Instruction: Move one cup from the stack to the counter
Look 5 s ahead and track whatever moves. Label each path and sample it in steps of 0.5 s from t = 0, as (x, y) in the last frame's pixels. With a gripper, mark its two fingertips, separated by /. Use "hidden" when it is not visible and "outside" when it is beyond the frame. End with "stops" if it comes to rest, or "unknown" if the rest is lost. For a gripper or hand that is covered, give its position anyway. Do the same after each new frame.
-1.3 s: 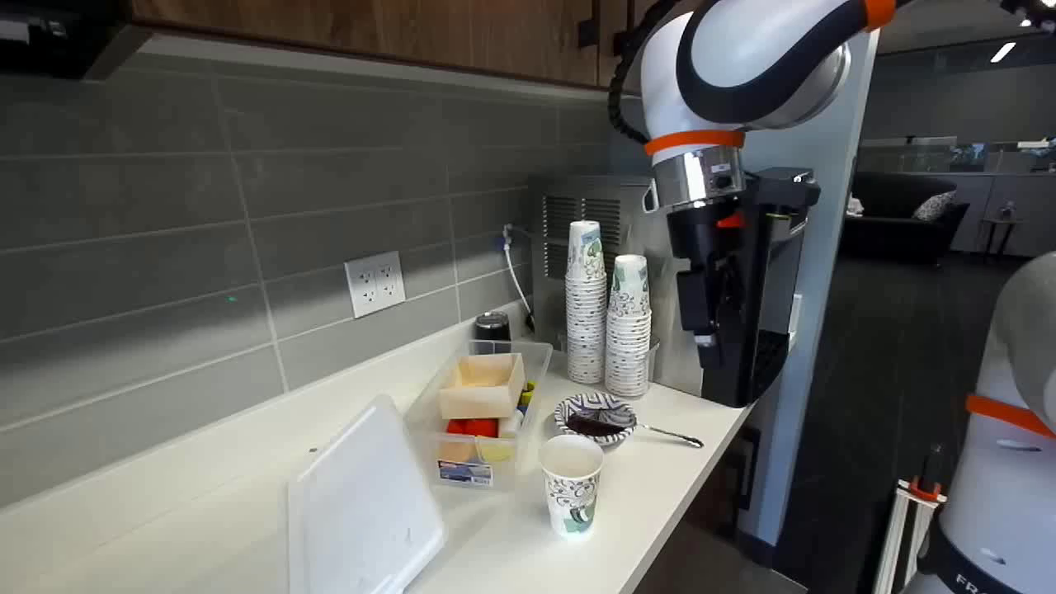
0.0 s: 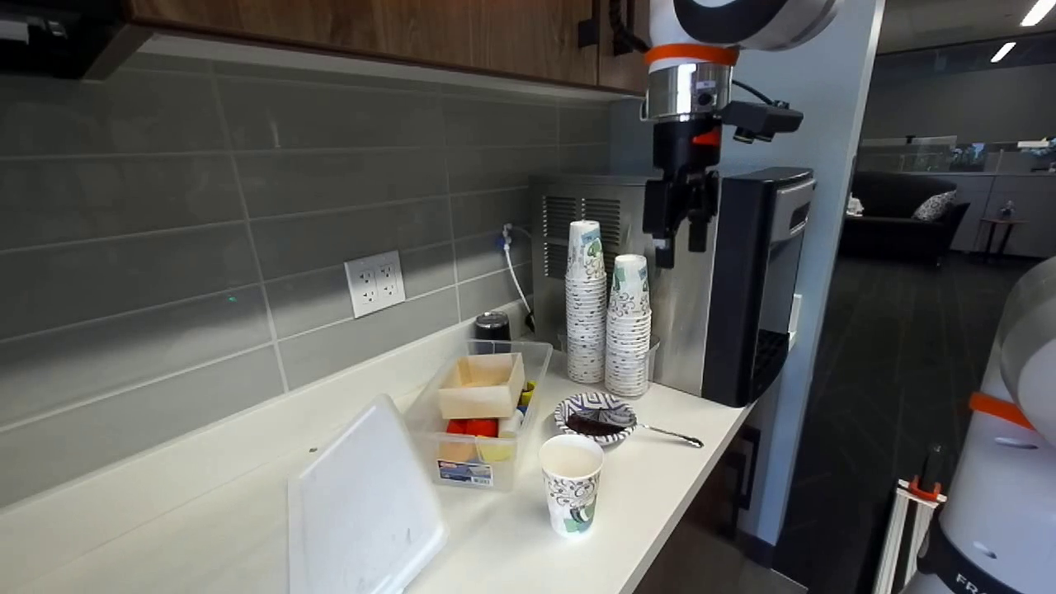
patterned paper cup: (629, 285) (629, 285) (629, 285) (629, 285) (629, 285) (629, 285) (627, 285) (625, 285) (624, 280) (624, 266) (629, 252)
gripper: (697, 253)/(668, 269) (658, 211)/(628, 222) (633, 218)/(604, 230) (634, 231)/(605, 244) (635, 244)/(608, 257) (628, 257)/(602, 269) (620, 264)/(603, 271) (615, 266)/(613, 267) (615, 265)/(614, 265) (613, 246)/(612, 247) (618, 230)/(617, 231)

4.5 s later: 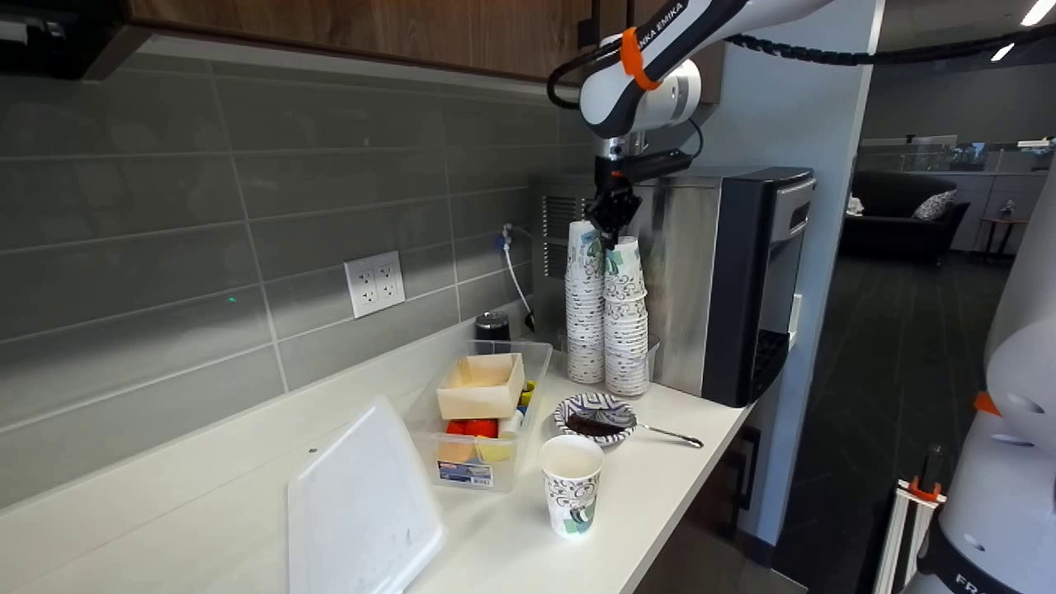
patterned paper cup: (624, 267) (628, 253) (633, 240) (641, 234) (657, 272) (672, 310) (673, 340) (670, 364) (669, 379) stops
gripper: (613, 248)/(612, 248) (617, 230)/(616, 231) (622, 214)/(621, 214) (631, 204)/(630, 205) (654, 256)/(653, 256) (666, 282)/(665, 283) (667, 317)/(666, 317) (661, 339)/(660, 339) (660, 355)/(659, 355) (671, 356)/(648, 357) (683, 342)/(640, 349)

